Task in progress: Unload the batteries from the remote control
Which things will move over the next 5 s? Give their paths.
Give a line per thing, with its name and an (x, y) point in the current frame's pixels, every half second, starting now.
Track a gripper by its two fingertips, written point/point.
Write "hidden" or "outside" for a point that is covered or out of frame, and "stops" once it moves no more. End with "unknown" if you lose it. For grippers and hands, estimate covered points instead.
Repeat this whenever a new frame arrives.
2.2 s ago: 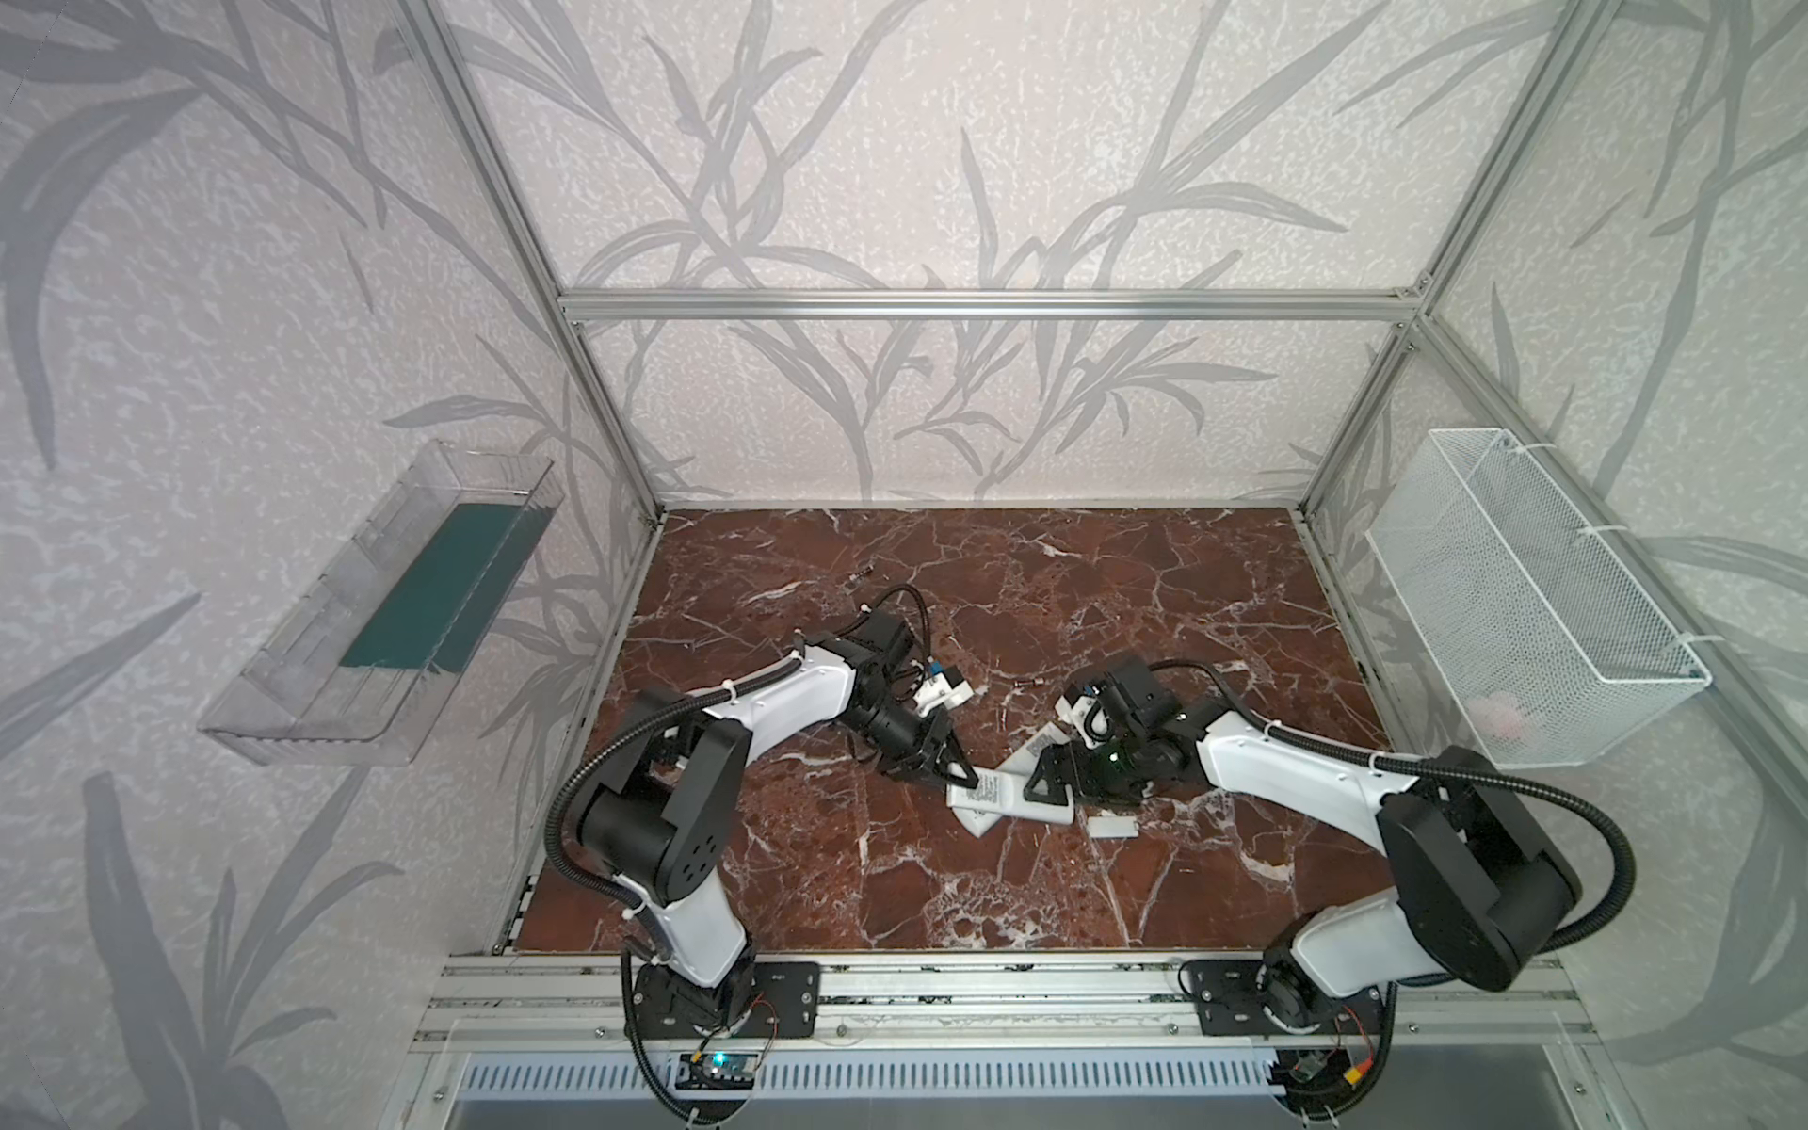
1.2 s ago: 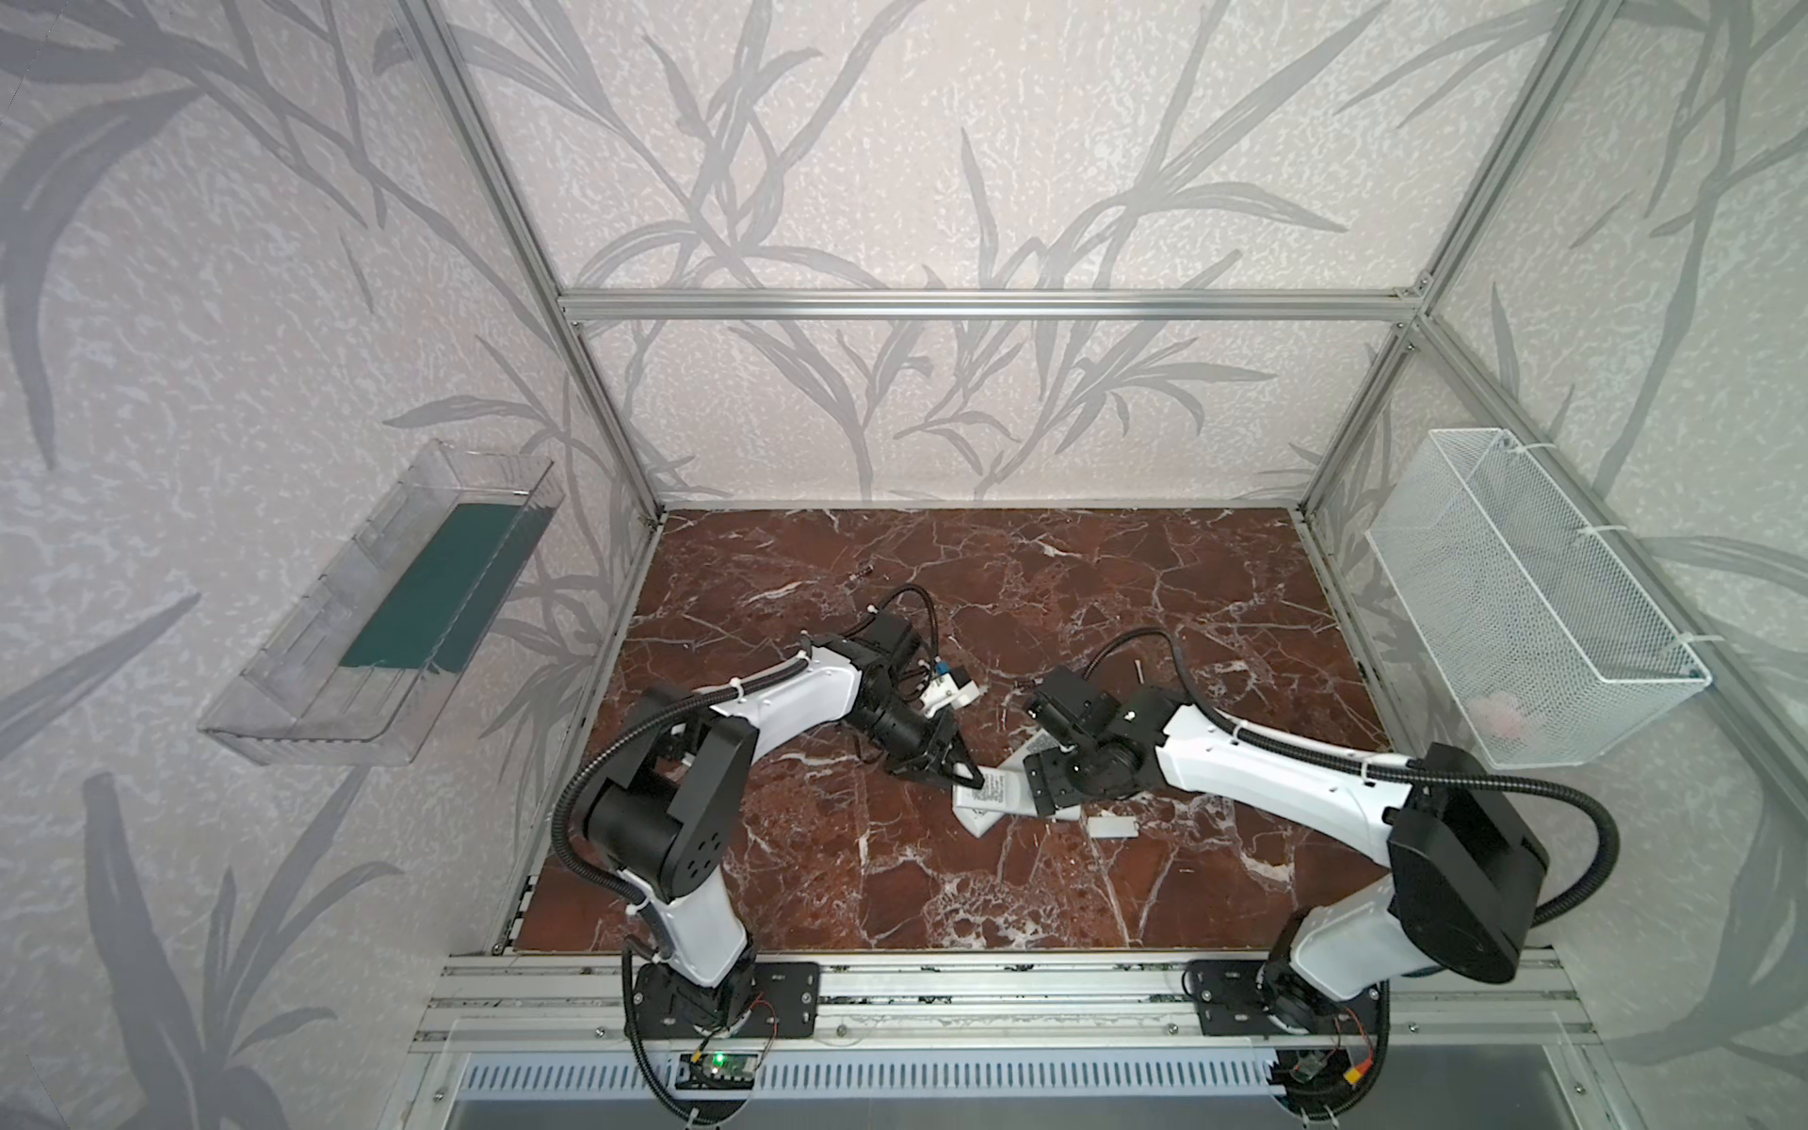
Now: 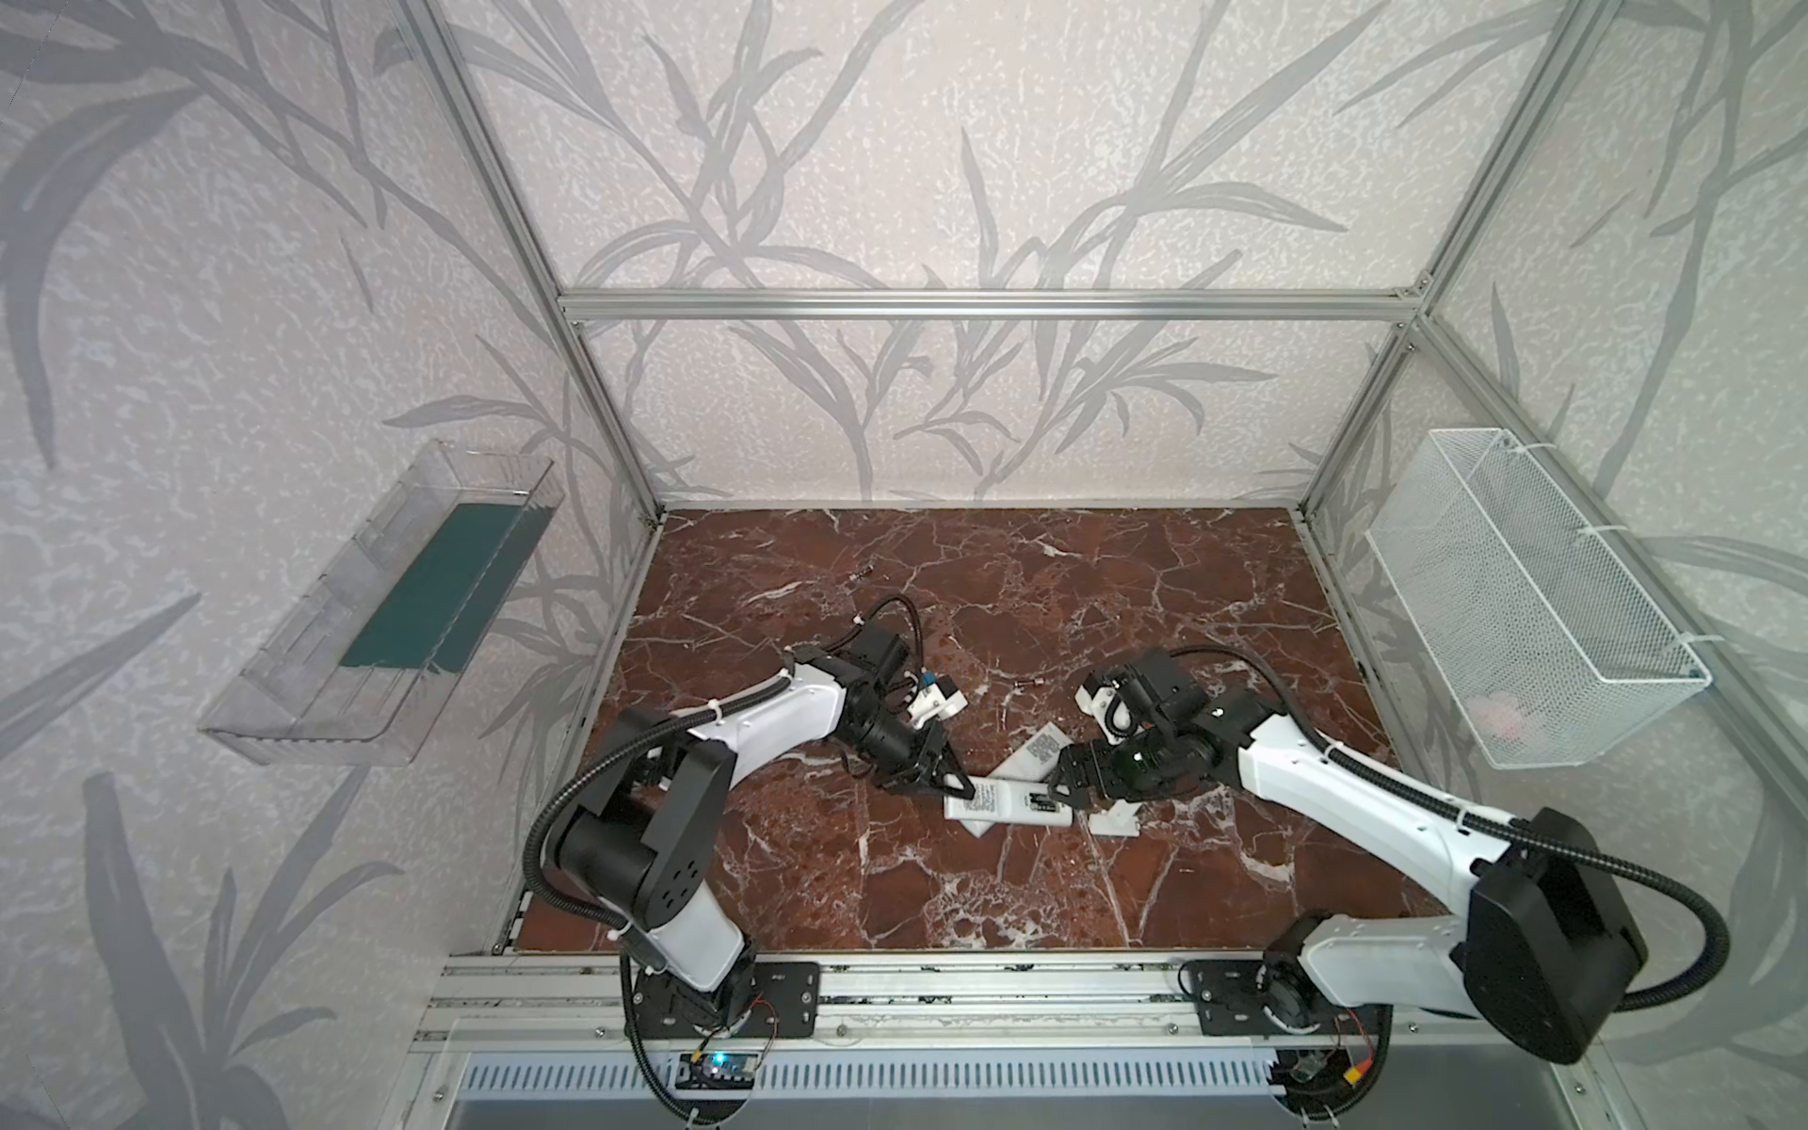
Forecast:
white remote control: (1014, 777) (1014, 777) (1009, 777) (998, 764) (991, 750) stops
orange-handled screwdriver: hidden hidden hidden hidden hidden (1164, 757) hidden hidden hidden (1031, 703) (989, 732)
robot's left gripper: (963, 800)/(968, 799) (969, 832)/(975, 830) (972, 832)/(978, 830) (959, 823)/(964, 820) (921, 821)/(942, 810) (889, 808)/(941, 788) (879, 746)/(930, 731) (873, 746)/(923, 732) (873, 745)/(922, 730) (898, 705)/(938, 695) (922, 662)/(946, 652)
robot's right gripper: (1052, 792)/(1107, 788) (1007, 788)/(1054, 791) (973, 788)/(1014, 803) (939, 769)/(972, 792) (947, 750)/(982, 770) (1026, 747)/(1077, 751) (1125, 759)/(1186, 756) (1130, 765)/(1171, 763) (1137, 757)/(1156, 756) (1062, 747)/(1077, 739) (1004, 790)/(1014, 777)

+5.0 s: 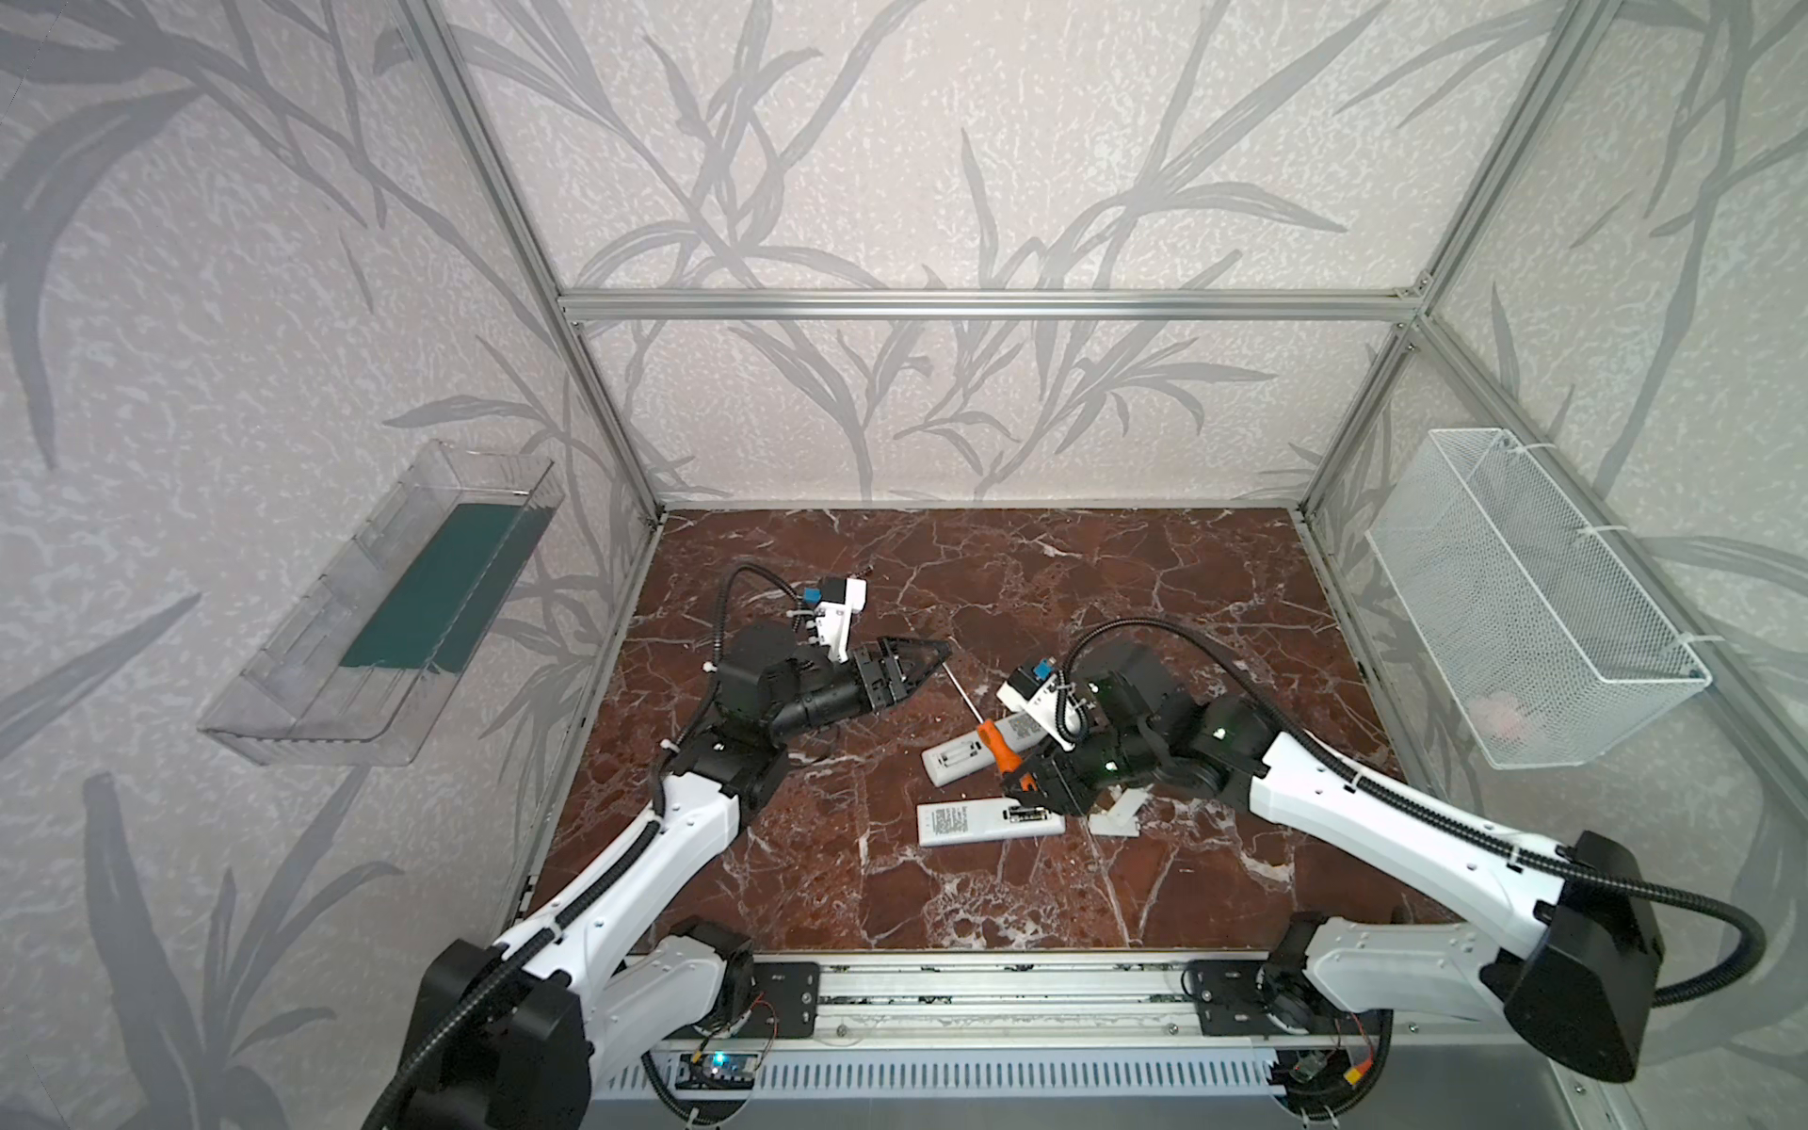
orange-handled screwdriver: (989, 732) (984, 729) (995, 705) (1011, 676) (1017, 660) (1019, 663) (1065, 659) (1103, 712) (1118, 752) (1116, 770) (1116, 767)
robot's left gripper: (922, 662)/(946, 652) (948, 656)/(954, 651) (956, 652)/(956, 652) (959, 611)/(959, 610) (966, 611)/(966, 610) (960, 613)/(960, 612) (933, 639)/(932, 623) (897, 700)/(933, 705) (930, 787)/(962, 825) (928, 804)/(955, 845) (933, 808)/(956, 850)
robot's right gripper: (1004, 790)/(1014, 777) (997, 790)/(1007, 776) (989, 788)/(1020, 752) (1017, 708)/(1042, 706) (1011, 679)/(1028, 679) (1026, 670)/(1031, 671) (1067, 672)/(1074, 673) (1120, 725)/(1134, 723) (1135, 769)/(1149, 768) stops

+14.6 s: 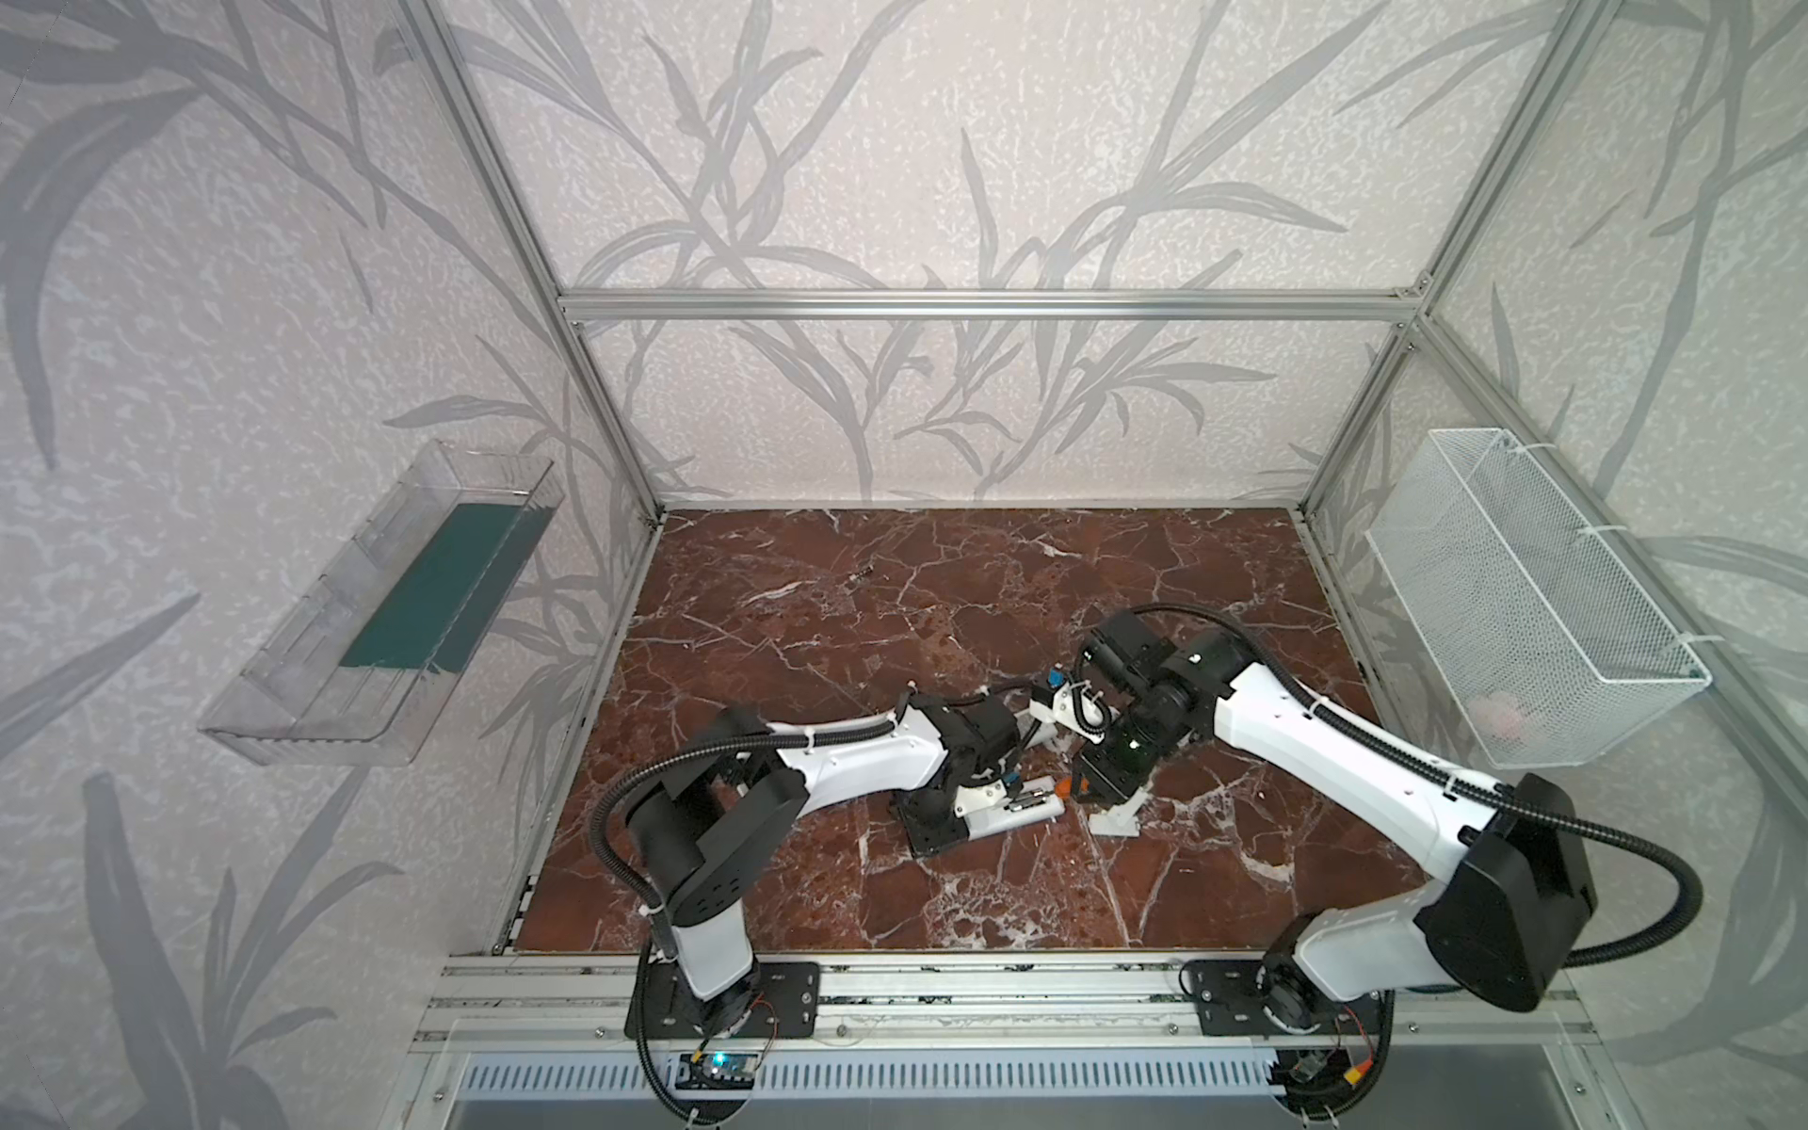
orange-handled screwdriver: (1065, 785) (1065, 785) (1078, 785) (1086, 781) (1094, 776) (1095, 788) (1093, 800) (1094, 804) (1097, 793) (1101, 770) (1126, 704)
robot's left gripper: (919, 817)/(929, 850) (918, 817)/(929, 849) (918, 816)/(928, 848) (918, 816)/(928, 848) (918, 816)/(928, 848) (918, 816)/(929, 848) (923, 827)/(936, 858) (936, 840)/(951, 867) (938, 840)/(953, 866) (929, 818)/(961, 872) (902, 682)/(960, 728)
robot's right gripper: (1080, 798)/(1089, 787) (1082, 799)/(1091, 788) (1100, 794)/(1109, 783) (1100, 781)/(1110, 770) (1107, 790)/(1121, 784) (1102, 799)/(1115, 795) (1097, 818)/(1109, 817) (1106, 816)/(1118, 814) (1105, 809)/(1118, 807) (1103, 789)/(1115, 786) (1134, 718)/(1147, 715)

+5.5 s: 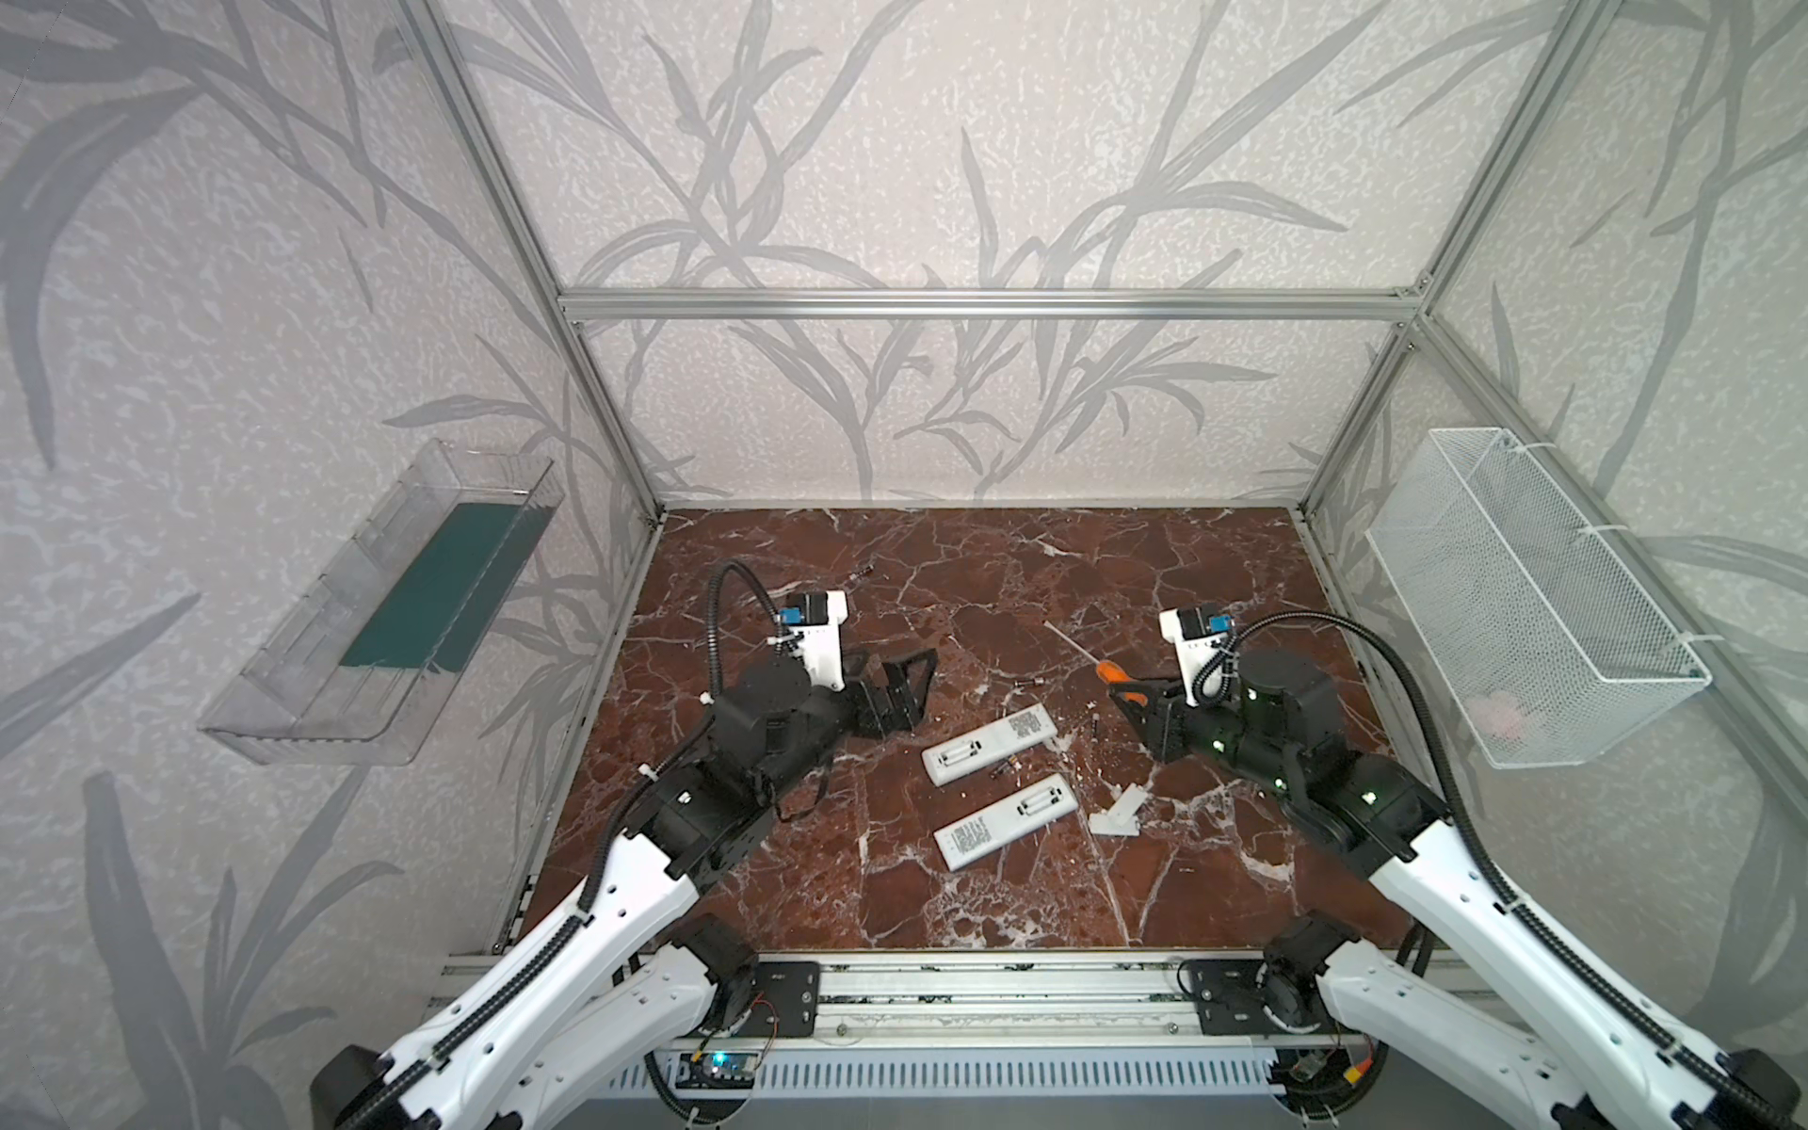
orange-handled screwdriver: (1105, 670) (1065, 661) (1034, 668) (1028, 667) (1022, 684) (1018, 700) (1022, 697) (1025, 695) (1063, 631) (1058, 608) (1068, 616)
robot's left gripper: (869, 655)/(932, 659) (952, 646)/(975, 609) (1014, 650)/(1026, 618) (1028, 617)/(1028, 616) (1018, 636)/(1018, 635) (1025, 659)/(1026, 658) (1025, 653)/(1026, 653) (1010, 651)/(1024, 637) (864, 634)/(883, 612) (804, 685)/(837, 666) (789, 690)/(818, 668)
robot's right gripper: (1110, 690)/(1123, 686) (1075, 681)/(1085, 676) (1042, 684)/(1052, 679) (1035, 680)/(1047, 673) (1049, 676)/(1077, 659) (1015, 754)/(1034, 736) (1011, 771)/(1029, 757) (1025, 760)/(1035, 753) (1067, 676)/(1084, 671) (1070, 672)/(1085, 664) (1073, 674)/(1097, 664)

